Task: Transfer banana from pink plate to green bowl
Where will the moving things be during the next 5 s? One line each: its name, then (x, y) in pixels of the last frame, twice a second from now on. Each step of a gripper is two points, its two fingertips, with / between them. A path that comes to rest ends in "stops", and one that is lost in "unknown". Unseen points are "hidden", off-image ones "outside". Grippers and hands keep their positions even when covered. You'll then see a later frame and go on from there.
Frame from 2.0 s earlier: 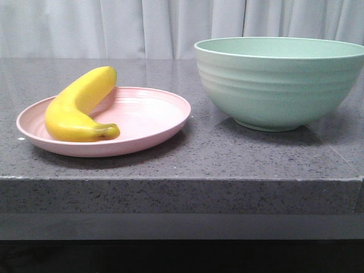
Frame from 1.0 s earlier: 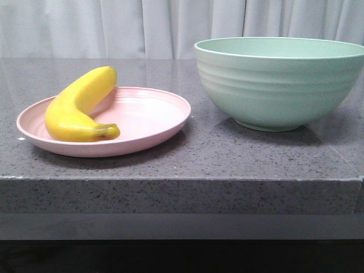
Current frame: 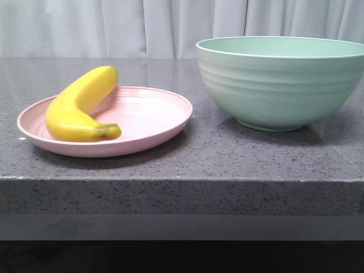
yellow banana: (81, 105) (81, 105) (81, 105) (81, 105) (81, 105) (88, 87) (97, 65) (105, 43) (146, 5) (173, 8) (174, 8)
pink plate: (104, 122) (104, 122) (104, 122) (104, 122) (104, 122) (102, 124) (100, 126) (98, 128) stops
robot's left gripper: outside outside outside outside outside/(34, 53) (33, 116)/(80, 116) (51, 119)/(82, 119) (76, 78)/(96, 77) outside outside outside

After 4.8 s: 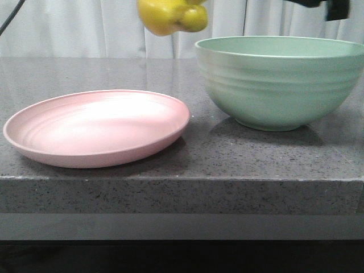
yellow banana: (173, 8) (174, 9) (189, 18) (214, 32) (238, 47) (253, 57) (256, 60) stops
robot's right gripper: outside outside outside outside (258, 7)/(274, 14) (254, 4)/(278, 14) outside outside outside outside outside

